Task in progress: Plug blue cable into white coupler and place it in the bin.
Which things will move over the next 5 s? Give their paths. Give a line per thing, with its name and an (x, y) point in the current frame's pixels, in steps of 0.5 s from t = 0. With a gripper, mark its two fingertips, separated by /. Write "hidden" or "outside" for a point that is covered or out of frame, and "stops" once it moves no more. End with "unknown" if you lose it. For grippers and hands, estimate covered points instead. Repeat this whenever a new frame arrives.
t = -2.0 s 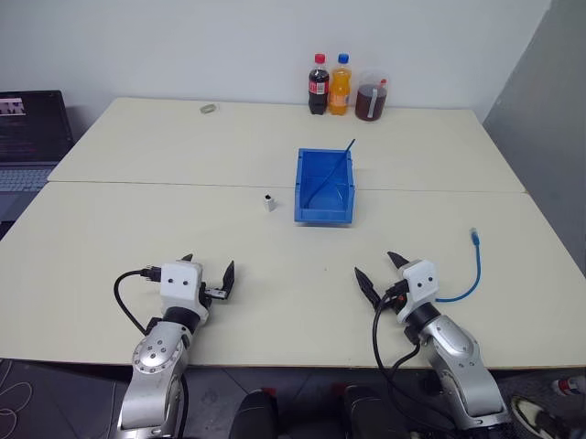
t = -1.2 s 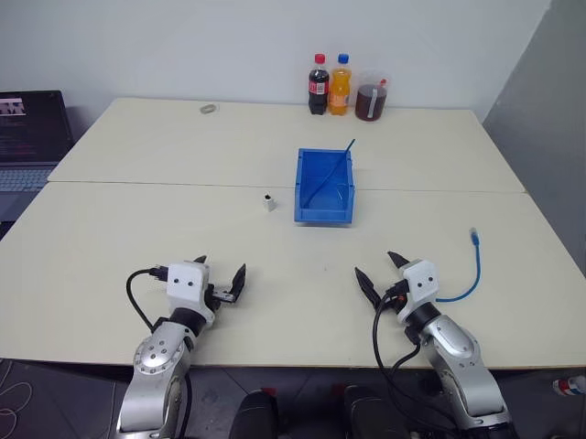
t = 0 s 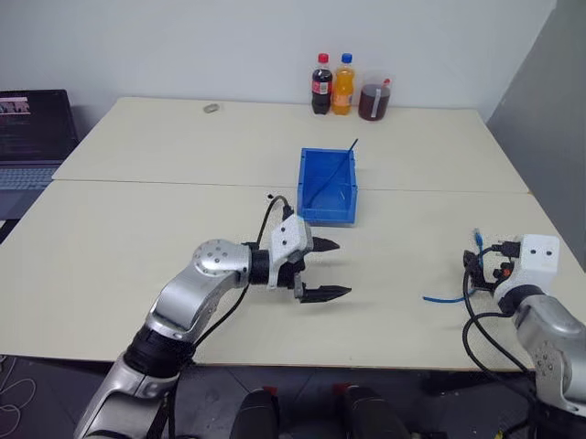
blue network cable: (472, 282) (472, 282) (476, 278) (434, 276) (359, 286) (335, 289) (335, 289) (337, 283) (357, 260) (376, 236) (385, 230)
left gripper: (341, 246)/(352, 289) (350, 242)/(361, 283) (343, 249)/(354, 289) (296, 267)/(309, 304) (238, 277)/(254, 308) (230, 268)/(247, 295) (259, 258)/(273, 284) (270, 271)/(275, 283) (283, 272)/(285, 278) (297, 244)/(299, 251) (301, 241)/(303, 252)
right gripper: (465, 252)/(504, 245) (463, 249)/(498, 243) (467, 239)/(473, 235) (397, 243)/(399, 238) (304, 275)/(305, 262) (287, 303)/(287, 273) (313, 304)/(319, 273) (321, 300)/(327, 271) (326, 299)/(335, 271) (322, 293)/(335, 271) (301, 252)/(318, 241)

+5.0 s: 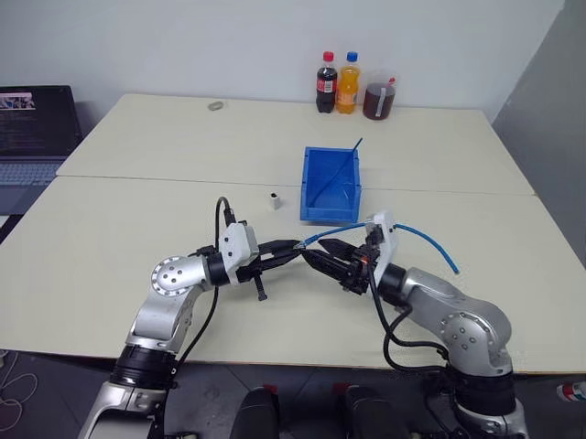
blue network cable: (385, 230) (387, 234) (389, 234) (386, 235) (387, 236) (401, 234) (405, 234) (406, 234) (407, 234) (408, 237) (409, 241)
left gripper: (301, 241)/(303, 252) (301, 243)/(303, 253) (301, 243)/(305, 252) (298, 246)/(305, 263) (281, 240)/(296, 266) (250, 222)/(274, 242) (248, 206)/(273, 225) (256, 196)/(280, 214) (262, 190)/(286, 208) (267, 191)/(280, 201) (266, 198)/(274, 205)
right gripper: (301, 252)/(318, 241) (299, 249)/(309, 240) (299, 244)/(304, 240) (296, 248)/(301, 243) (296, 253)/(301, 248) (310, 254)/(313, 248) (313, 254)/(317, 247) (314, 253)/(318, 246) (313, 254)/(317, 247) (314, 257)/(318, 249) (316, 261)/(320, 253)

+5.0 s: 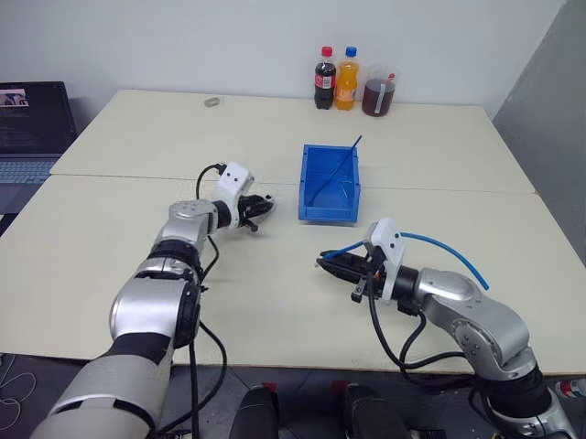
blue network cable: (409, 241) (416, 244) (414, 244) (386, 244) (340, 240) (334, 240) (330, 237) (319, 233) (312, 232) (313, 236) (332, 237)
white coupler: (269, 203) (273, 269) (269, 280) (273, 283) (274, 284) (274, 284) (274, 285) (274, 287) (275, 289) (274, 292) (278, 285)
left gripper: (266, 198)/(274, 205) (271, 262)/(276, 273) (266, 272)/(271, 286) (271, 273)/(274, 288) (273, 274)/(275, 288) (272, 274)/(274, 289) (272, 274)/(275, 289) (273, 276)/(275, 290) (273, 279)/(275, 292) (272, 283)/(273, 299) (269, 279)/(271, 308)
right gripper: (316, 261)/(320, 253) (320, 266)/(323, 259) (319, 267)/(322, 260) (299, 272)/(302, 263) (272, 278)/(275, 269) (270, 279)/(272, 271) (270, 280)/(271, 272) (270, 282)/(271, 273) (269, 285)/(270, 276) (270, 288)/(272, 279) (276, 281)/(278, 273)

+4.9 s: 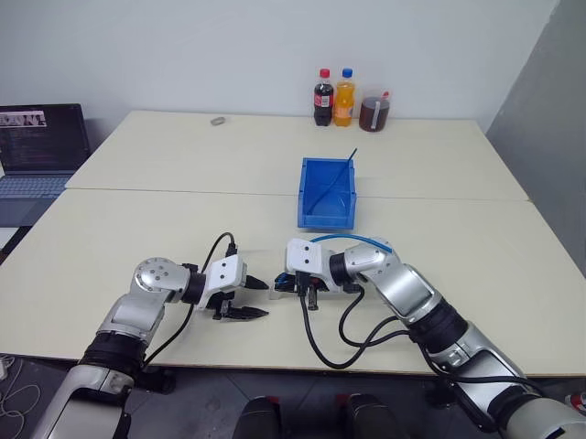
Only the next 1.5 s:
blue network cable: (324, 242) (365, 203) (402, 141) (383, 154)
white coupler: (276, 292) (293, 248) (327, 179) (329, 203)
left gripper: (270, 287)/(269, 313) (267, 238)/(279, 275) (270, 176)/(294, 208) (264, 171)/(291, 198)
right gripper: (274, 288)/(276, 280) (292, 240)/(294, 233) (335, 173)/(340, 164) (364, 198)/(375, 167)

